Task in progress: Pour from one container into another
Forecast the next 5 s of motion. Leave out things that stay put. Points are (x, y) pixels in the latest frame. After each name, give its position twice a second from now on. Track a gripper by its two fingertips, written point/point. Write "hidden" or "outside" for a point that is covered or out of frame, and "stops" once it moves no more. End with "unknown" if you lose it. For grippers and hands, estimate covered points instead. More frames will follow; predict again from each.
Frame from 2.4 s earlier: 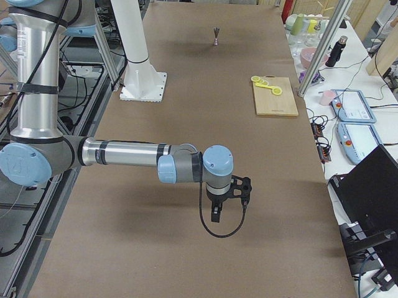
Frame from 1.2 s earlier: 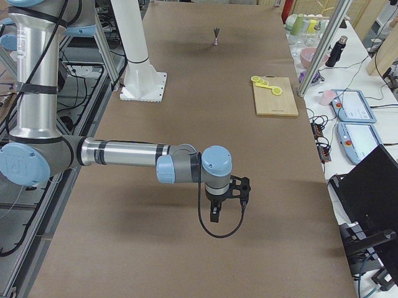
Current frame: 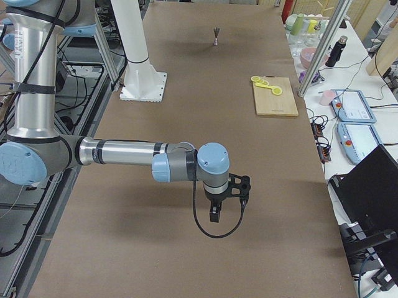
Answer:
robot's left gripper: outside/(221, 0) outside/(221, 0) outside/(221, 0) outside/(221, 0) outside/(221, 0) outside outside (207, 1)/(213, 6) (203, 8)/(208, 12) (197, 17)/(201, 21) (191, 24)/(194, 28)
robot's right gripper: (220, 195)/(217, 218) (220, 194)/(217, 217) (220, 194)/(217, 217) (221, 190)/(218, 213) (222, 189)/(222, 212) (218, 190)/(222, 213) (216, 185)/(223, 207) (212, 183)/(223, 204) (217, 183)/(229, 204) (222, 175)/(230, 197) (223, 166)/(231, 189)

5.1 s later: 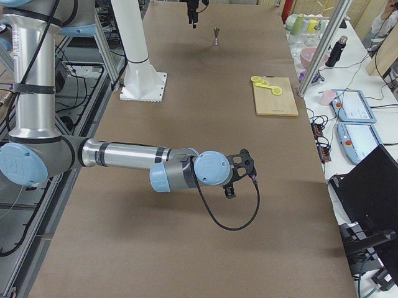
robot's left gripper: (188, 26)/(192, 30) (188, 28)/(190, 33) (197, 27)/(199, 33) (206, 26)/(208, 32) (208, 26)/(210, 33) (208, 30)/(211, 37) (210, 31)/(212, 38) (212, 33)/(214, 40) stops
robot's right gripper: (223, 165)/(231, 187) (225, 168)/(233, 190) (225, 175)/(235, 197) (229, 170)/(237, 192) (233, 168)/(241, 189) (232, 160)/(244, 178) (221, 158)/(236, 171) (211, 162)/(227, 172) (208, 161)/(225, 171) (211, 160)/(228, 168) (209, 155)/(226, 163)

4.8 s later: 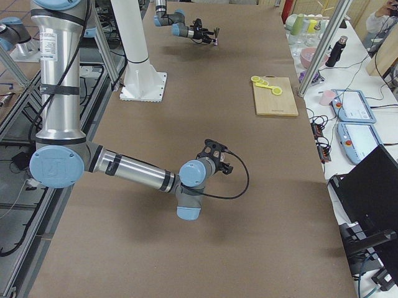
steel jigger: (216, 36) (216, 36) (216, 36) (216, 36) (216, 36) (218, 35) (219, 34) (221, 34) (218, 45) (215, 56) (213, 66)
robot's left gripper: (214, 34)/(216, 41) (215, 33)/(217, 40) (215, 34)/(217, 40) (216, 34)/(217, 40) (217, 36)/(218, 38) (220, 32)/(220, 33) (224, 27)/(224, 29) (222, 35)/(222, 36) (222, 44)/(220, 46) (217, 59)/(215, 61) (215, 69)/(212, 70)

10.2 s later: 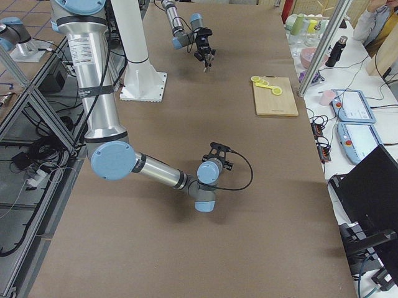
robot's right gripper: (213, 157)/(228, 162) (213, 157)/(227, 162) (213, 157)/(227, 162) (213, 158)/(227, 162) (214, 158)/(226, 162) (216, 157)/(225, 160) (216, 156)/(225, 159) (218, 152)/(227, 154) (222, 141)/(231, 144) (225, 132)/(233, 134) (227, 121)/(236, 124)

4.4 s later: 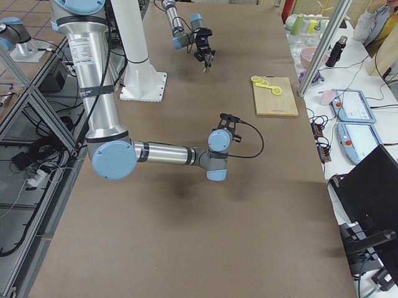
steel jigger: (208, 64) (207, 64) (207, 65) hidden hidden hidden hidden hidden hidden (210, 74) (210, 75)
robot's left gripper: (210, 66)/(207, 67) (210, 67)/(207, 67) (210, 67)/(207, 67) (211, 70)/(208, 70) (212, 73)/(209, 74) (212, 74)/(209, 74) (212, 74)/(209, 75) (212, 75)/(209, 75) (212, 75)/(209, 75) (213, 76)/(210, 77) (214, 78)/(211, 79)
robot's right gripper: (224, 133)/(233, 136) (227, 123)/(235, 126) (231, 110)/(240, 111) (223, 93)/(232, 94) (208, 76)/(217, 77) (208, 73)/(217, 75) (210, 73)/(218, 75) (209, 72)/(218, 74) (208, 75)/(217, 77) stops

